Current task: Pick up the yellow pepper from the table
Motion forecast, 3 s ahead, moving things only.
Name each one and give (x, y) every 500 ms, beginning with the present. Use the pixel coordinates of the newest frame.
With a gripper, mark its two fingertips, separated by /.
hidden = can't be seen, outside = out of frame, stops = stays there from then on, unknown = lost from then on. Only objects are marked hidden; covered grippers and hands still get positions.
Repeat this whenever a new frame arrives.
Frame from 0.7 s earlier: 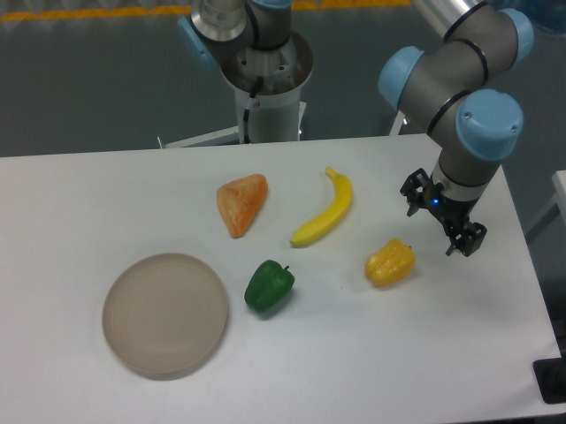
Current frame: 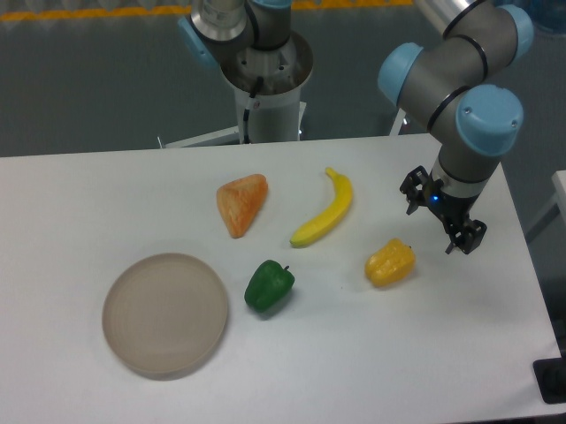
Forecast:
gripper: (449, 247)/(413, 212) (435, 237)/(399, 202) (433, 254)/(397, 220) (423, 271)/(389, 238) (413, 275)/(380, 243) (404, 271)/(383, 251) (411, 241)/(406, 237)

